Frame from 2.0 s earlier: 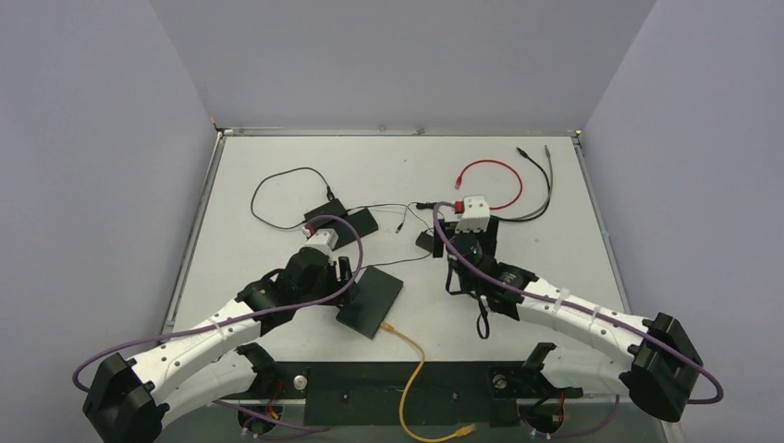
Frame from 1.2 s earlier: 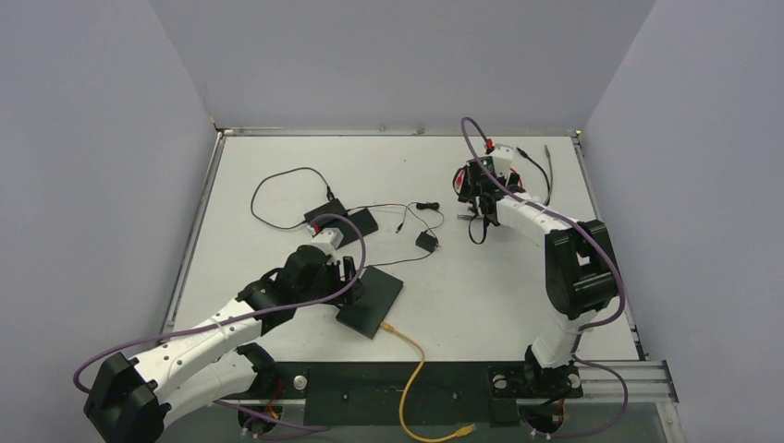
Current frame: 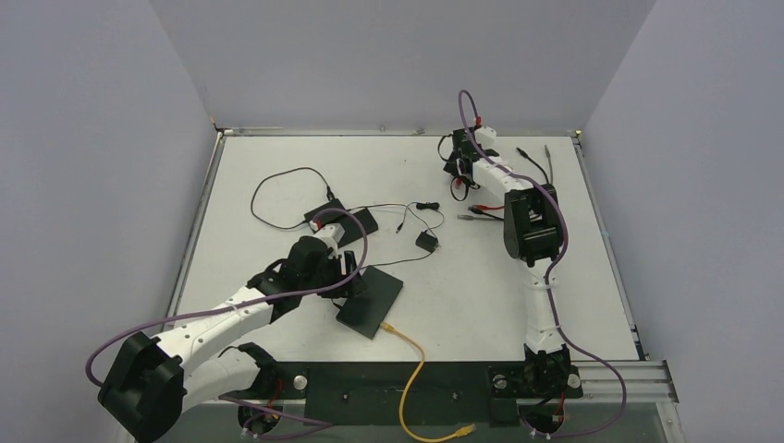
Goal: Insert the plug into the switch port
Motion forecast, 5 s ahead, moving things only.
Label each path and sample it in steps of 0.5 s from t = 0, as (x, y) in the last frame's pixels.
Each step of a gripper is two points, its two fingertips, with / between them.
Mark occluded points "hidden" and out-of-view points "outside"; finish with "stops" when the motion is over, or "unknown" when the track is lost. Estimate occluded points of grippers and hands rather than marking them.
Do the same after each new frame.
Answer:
red ethernet cable: (491, 184) (490, 184) (489, 185) (489, 189) (487, 190) (486, 191) (486, 191) (486, 192) (488, 193) (485, 183) (463, 197)
robot's left gripper: (350, 286)/(367, 286) (352, 288)/(369, 289) (355, 287)/(371, 288) (363, 280)/(377, 282) (363, 278)/(377, 281) (362, 280)/(377, 282) (362, 281)/(377, 283) (362, 281)/(377, 283) (362, 280)/(376, 283) (367, 277)/(380, 281) (375, 260)/(386, 266)
robot's right gripper: (454, 170)/(464, 176) (455, 175)/(455, 175) (454, 181)/(454, 181) (452, 177)/(452, 177) (449, 177)/(462, 182) (452, 189)/(464, 193) (451, 191)/(460, 195) (453, 195)/(457, 196) (452, 195)/(453, 195) (457, 172)/(458, 172) (434, 192)/(435, 192)

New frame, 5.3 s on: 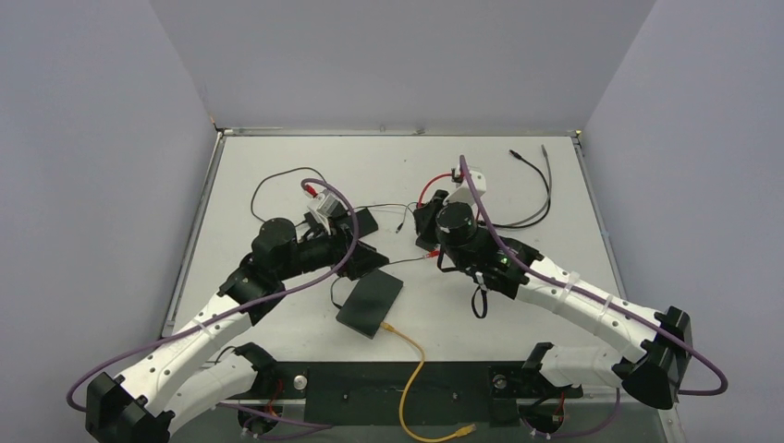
red ethernet cable: (447, 214) (428, 221) (411, 221) (404, 221) (403, 221) (403, 222) (404, 222) (405, 225) (408, 240) (414, 277) (414, 310)
robot's left gripper: (377, 251)/(387, 258) (373, 243)/(384, 253) (367, 239)/(379, 249) (369, 238)/(378, 245) (369, 236)/(376, 241) (367, 234)/(374, 239) (369, 236)/(372, 239) (370, 238)/(370, 238) (373, 246)/(373, 246) (377, 274)/(377, 275) (375, 309)/(375, 309)
robot's right gripper: (418, 212)/(419, 212) (394, 225)/(395, 225) (379, 222)/(380, 222) (372, 222)/(373, 222) (371, 222)/(372, 222) (369, 224)/(370, 224) (369, 226)/(370, 226) (369, 227)/(372, 227) (383, 251)/(397, 247) (400, 298)/(410, 277) (399, 322)/(398, 298)

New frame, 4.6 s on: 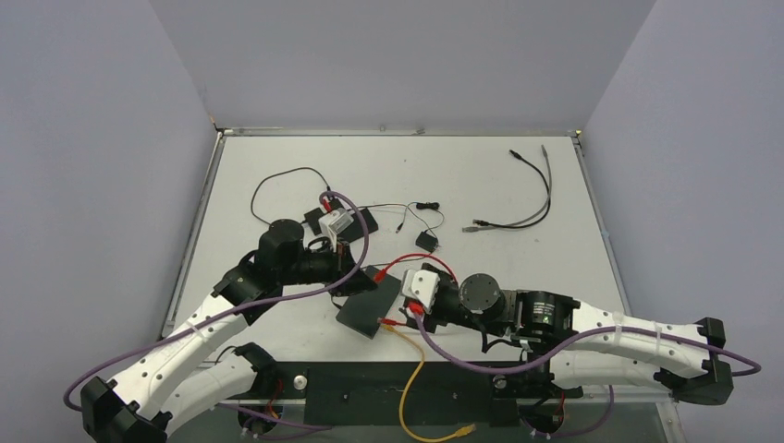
red ethernet cable: (415, 289) (413, 318) (419, 332) (420, 340) (421, 345) (422, 343) (424, 361) (433, 389) (448, 391) (457, 392) (435, 383)
robot's left gripper: (377, 285)/(377, 285) (375, 313)/(375, 314) (374, 325)/(374, 325) (375, 332)/(375, 332) (374, 330)/(375, 331) (358, 286)/(365, 293) (358, 271)/(368, 277) (357, 268)/(367, 275) (357, 268)/(367, 274) stops
robot's right gripper: (400, 307)/(407, 284) (398, 324)/(395, 302) (387, 329)/(383, 315) (381, 326)/(379, 320) (382, 324)/(381, 322) (395, 299)/(395, 297) (393, 311)/(393, 310) (411, 333)/(411, 332) (439, 348)/(439, 346) (440, 337)/(441, 335) (415, 323)/(416, 322)

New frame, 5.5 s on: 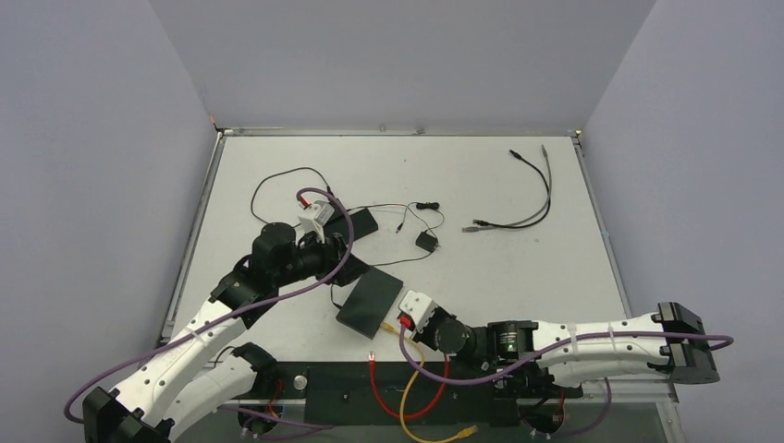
red ethernet cable: (410, 373) (401, 362) (398, 361) (395, 360) (390, 358) stops
robot's left gripper: (356, 262)/(369, 266) (348, 264)/(366, 265) (350, 270)/(368, 271) (354, 281)/(371, 281) (357, 284)/(373, 284) stops

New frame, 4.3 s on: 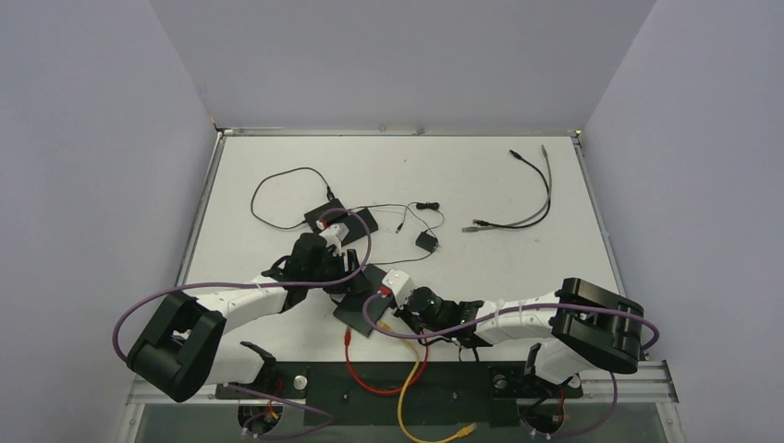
red ethernet cable: (388, 355) (388, 354) (388, 353) (391, 351) (395, 349) (398, 348) (402, 350) (408, 350) (414, 328) (415, 319) (415, 312)
black network switch: (366, 300) (367, 299) (367, 299) (369, 298) (372, 298) (374, 298) (379, 301) (391, 301) (409, 283) (417, 275) (422, 270)
yellow ethernet cable: (419, 388) (420, 388) (420, 388) (422, 388) (425, 387) (427, 387) (432, 389) (435, 387) (422, 363) (416, 355) (411, 350)
robot's left gripper: (358, 285)/(372, 285) (360, 285)/(373, 286) (360, 286)/(372, 287) (363, 286)/(373, 287) (366, 286)/(376, 287) (369, 286)/(377, 288) (372, 290)/(382, 292) (376, 288)/(392, 292) (355, 265)/(373, 268) (345, 267)/(364, 270) (341, 269)/(360, 271)
robot's right gripper: (399, 310)/(400, 309) (399, 308)/(400, 307) (399, 308)/(400, 307) (401, 305)/(402, 304) (404, 303)/(404, 302) (405, 302)/(405, 301) (411, 305)/(412, 304) (420, 306)/(421, 305) (436, 289)/(437, 289) (426, 283)/(427, 282) (421, 294)/(422, 293)

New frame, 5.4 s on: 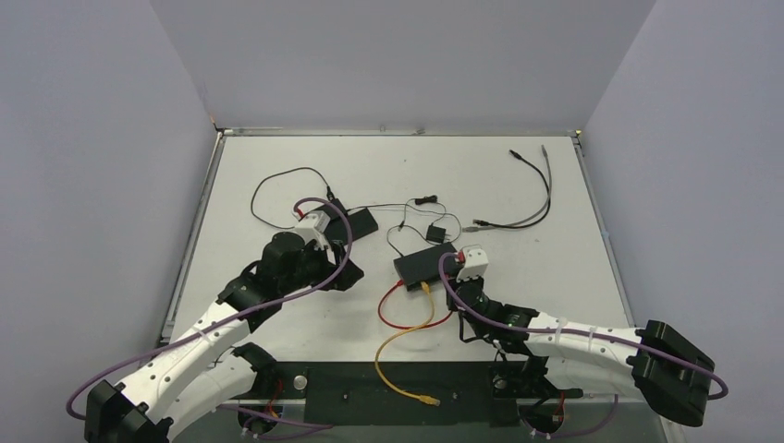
red ethernet cable: (415, 306) (423, 283) (418, 261) (412, 238) stops
black network switch: (426, 266) (450, 246) (447, 226) (444, 207) stops
yellow ethernet cable: (408, 346) (412, 329) (403, 303) (394, 276) stops
black ethernet cable: (522, 196) (524, 194) (528, 188) (532, 183) stops
grey ethernet cable: (522, 199) (524, 197) (528, 191) (532, 185) stops
small black power adapter with thin cord: (436, 234) (452, 218) (451, 200) (451, 183) stops
robot's right gripper: (448, 281)/(449, 281) (463, 266)/(464, 266) (451, 230)/(453, 231) (452, 202)/(468, 205) (440, 158)/(458, 161) (409, 156)/(429, 161) (410, 149)/(426, 156) (438, 171)/(455, 177) (452, 164)/(469, 172) (447, 171)/(463, 181) (447, 175)/(462, 184)

